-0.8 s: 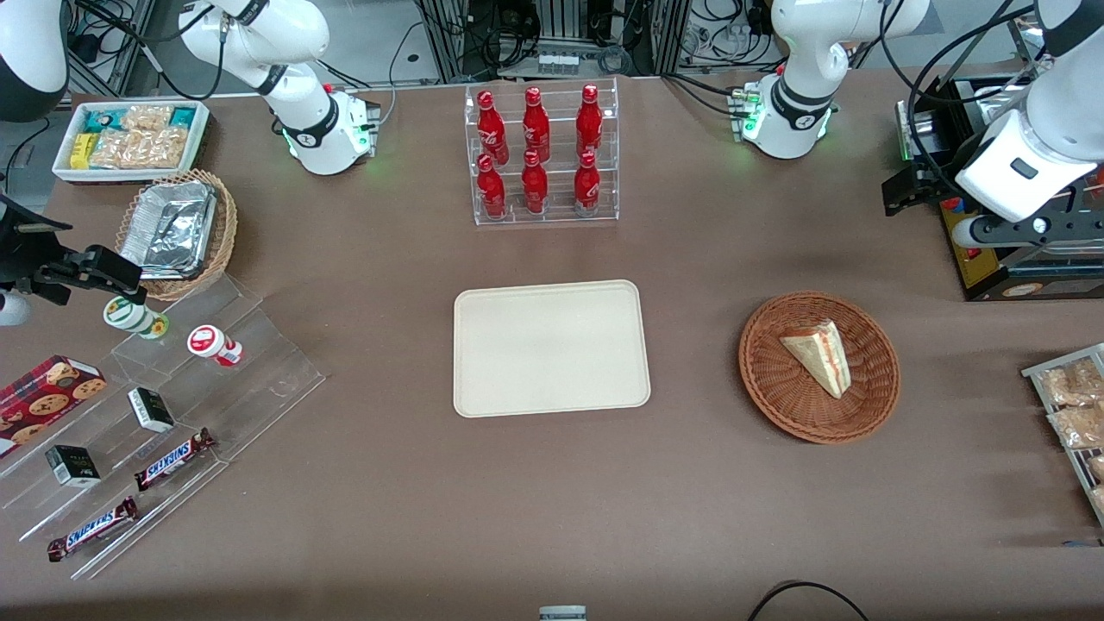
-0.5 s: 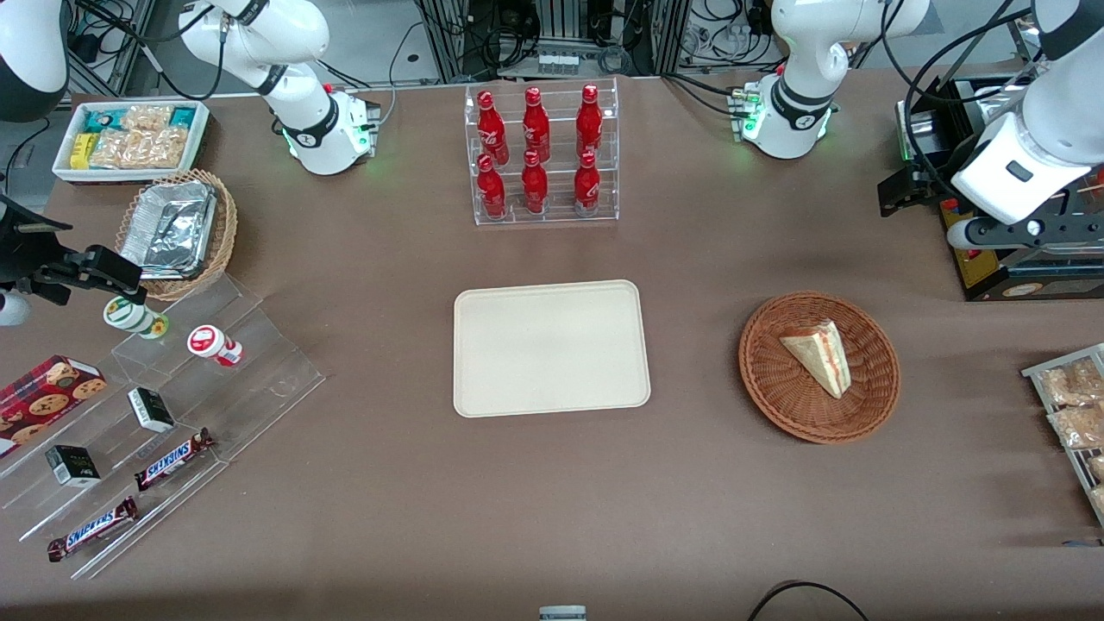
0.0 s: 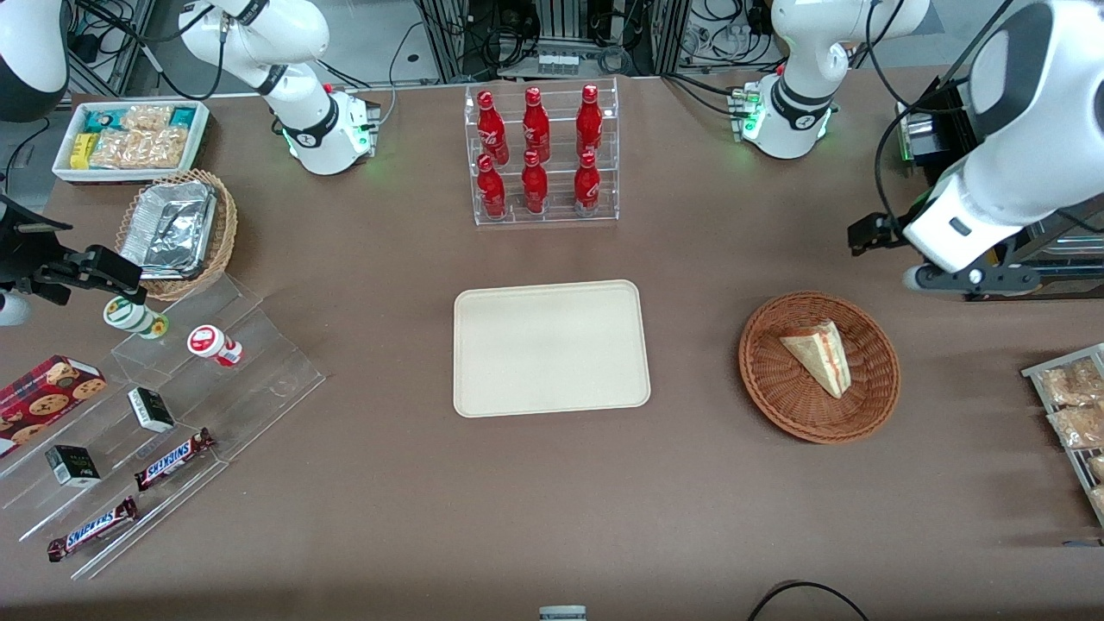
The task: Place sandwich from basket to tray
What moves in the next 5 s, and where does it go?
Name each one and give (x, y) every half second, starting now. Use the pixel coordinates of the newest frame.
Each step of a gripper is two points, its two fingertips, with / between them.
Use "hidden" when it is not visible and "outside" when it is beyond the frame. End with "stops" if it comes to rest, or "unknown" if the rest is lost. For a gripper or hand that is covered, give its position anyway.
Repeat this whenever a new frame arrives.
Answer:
triangular sandwich: (819, 355) (819, 355) (819, 355) (819, 355) (819, 355) (819, 355) (819, 355) (819, 355) (812, 344) (752, 337) (664, 332)
gripper: (856, 251)/(921, 251) (826, 292)/(883, 292) (817, 309)/(869, 308) (828, 336)/(871, 314) (818, 353)/(848, 319) (812, 353)/(842, 319) (807, 356)/(837, 324) (813, 353)/(829, 335) (819, 337)/(828, 330) (756, 313)/(763, 312) (666, 306)/(674, 305)

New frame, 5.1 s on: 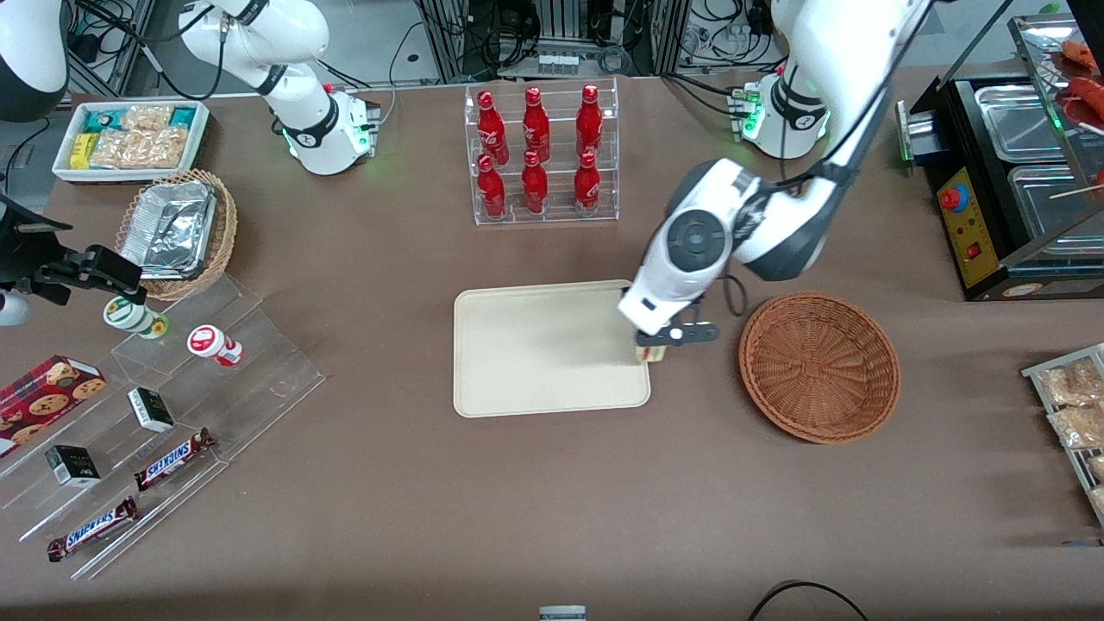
triangular sandwich: (650, 331) (599, 336) (563, 338) stops
gripper: (653, 305)/(660, 305) (590, 313)/(597, 312) (559, 319)/(566, 317) (552, 325)/(559, 323) (546, 328)/(564, 323) (532, 331)/(576, 317) (546, 320)/(596, 307) (626, 320)/(682, 312) (727, 302)/(788, 304) (775, 270)/(837, 276) (823, 229)/(887, 237)

